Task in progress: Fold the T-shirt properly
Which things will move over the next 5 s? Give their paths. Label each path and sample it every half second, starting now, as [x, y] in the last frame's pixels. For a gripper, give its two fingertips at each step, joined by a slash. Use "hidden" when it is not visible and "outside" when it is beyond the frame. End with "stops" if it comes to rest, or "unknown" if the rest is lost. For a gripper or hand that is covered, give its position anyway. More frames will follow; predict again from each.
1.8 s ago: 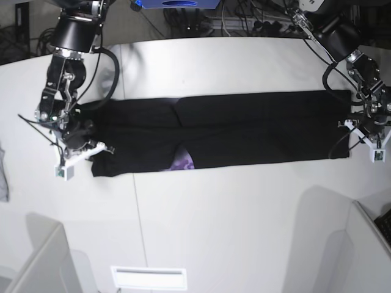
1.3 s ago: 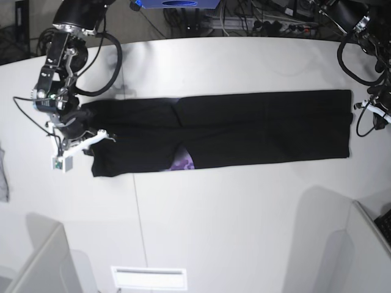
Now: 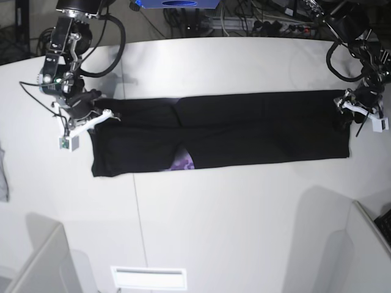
black T-shirt with sun print: [220, 131] [227, 131] [234, 131] [234, 131] [228, 132] [222, 132] [218, 132] [214, 132] [212, 132] [209, 132] [207, 132]
robot's left gripper: [354, 122]/[336, 128] [345, 123]/[343, 124] [361, 127]/[359, 128] [364, 133]/[362, 133] [355, 134]/[353, 134] [319, 134]/[316, 134] [293, 133]/[291, 132] [276, 136]/[274, 135] [249, 139]/[247, 137] [247, 140]/[245, 139] [242, 138]/[240, 137]
robot's right gripper: [98, 135]/[98, 135] [102, 130]/[102, 130] [106, 125]/[106, 125] [106, 125]/[106, 125] [106, 126]/[106, 126] [107, 125]/[107, 125] [106, 125]/[106, 125] [106, 128]/[106, 128] [105, 127]/[105, 127] [101, 127]/[101, 127] [101, 128]/[101, 128]

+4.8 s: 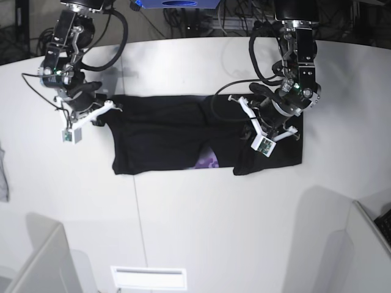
black T-shirt with sun print: [207, 132] [207, 132] [207, 132] [207, 132] [207, 132] [207, 132] [207, 132] [205, 133] [201, 134] [206, 135] [219, 134]
robot's left gripper: [242, 138]/[240, 137] [244, 139]/[238, 136] [221, 135]/[206, 123] [280, 124]/[279, 124] [347, 111]/[346, 111] [336, 117]/[335, 117] [323, 125]/[323, 125] [306, 135]/[306, 135] [289, 141]/[289, 141] [281, 143]/[281, 143] [281, 142]/[281, 142]
robot's right gripper: [101, 128]/[101, 128] [101, 128]/[101, 128] [101, 128]/[101, 128] [113, 146]/[105, 143] [110, 152]/[94, 140] [129, 149]/[112, 139] [136, 141]/[126, 137] [128, 143]/[126, 142] [126, 145]/[124, 145] [132, 156]/[129, 156] [173, 151]/[170, 151]

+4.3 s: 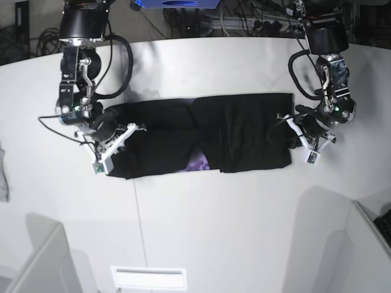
black T-shirt with sun print: [200, 135] [213, 134] [226, 134] [227, 135] [223, 137] [224, 137] [224, 136] [225, 136] stops
robot's left gripper: [283, 143]/[282, 143] [281, 143]/[281, 143] [281, 140]/[281, 140] [281, 138]/[280, 138] [256, 141]/[256, 140] [254, 145]/[254, 144] [280, 144]/[280, 144] [314, 126]/[313, 126] [316, 122]/[316, 122] [325, 115]/[325, 115] [325, 107]/[324, 107]
robot's right gripper: [128, 153]/[126, 153] [155, 157]/[152, 157] [192, 154]/[189, 154] [222, 157]/[219, 158] [222, 168]/[218, 169] [227, 170]/[224, 170] [244, 157]/[241, 158] [253, 155]/[250, 156] [256, 152]/[253, 153] [264, 145]/[242, 150] [282, 127]/[262, 137]

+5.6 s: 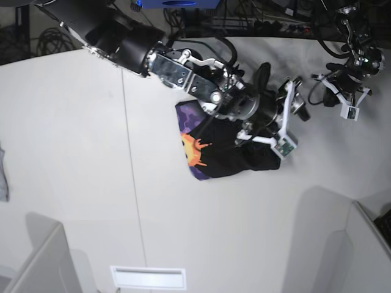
black T-shirt with sun print: [230, 135] [232, 134] [232, 134] [232, 134] [232, 134] [232, 134] [232, 134] [232, 136] [227, 132] [216, 121] [207, 117]
robot's left gripper: [324, 106]/[324, 106] [335, 104]/[335, 104] [335, 101]/[335, 101] [326, 107]/[326, 107] [298, 144]/[298, 144] [292, 133]/[281, 131] [280, 135]/[256, 133] [257, 130]/[251, 130] [251, 130]/[247, 129] [238, 128]/[235, 125] [222, 135]/[220, 130]
robot's right gripper: [303, 129]/[283, 144] [225, 165]/[225, 165] [258, 158]/[258, 158] [261, 170]/[261, 170] [219, 167]/[219, 167] [211, 153]/[211, 153] [212, 150]/[212, 150] [200, 143]/[200, 143] [156, 153]/[156, 153] [113, 137]/[113, 137] [87, 123]/[87, 123]

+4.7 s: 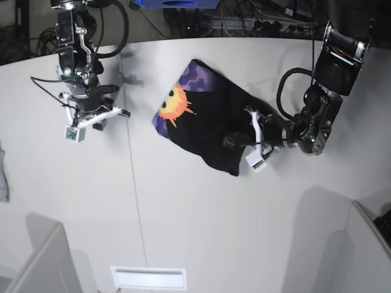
black T-shirt with sun print: [211, 117] [203, 117] [182, 129] [173, 131] stops
robot's left gripper: [231, 131]/[228, 128] [214, 142]/[213, 137] [189, 151]/[188, 145] [179, 147]/[179, 142] [173, 151]/[173, 146] [171, 154]/[171, 148] [162, 174]/[163, 149] [153, 235]/[150, 204] [210, 159]/[210, 159] [242, 89]/[241, 89] [255, 15]/[255, 15]
robot's right gripper: [100, 132]/[100, 132] [84, 117]/[84, 117] [84, 106]/[84, 106] [84, 105]/[84, 105] [84, 106]/[84, 106] [85, 109]/[85, 109] [85, 109]/[85, 109] [88, 111]/[88, 111] [102, 123]/[102, 123] [103, 106]/[103, 106] [111, 35]/[111, 35]

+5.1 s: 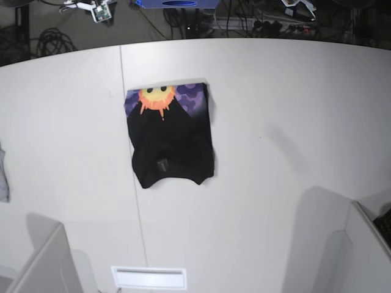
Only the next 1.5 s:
robot's left gripper: [255, 3]/[255, 3] outside outside outside
robot's right gripper: [111, 25]/[111, 25] outside outside outside

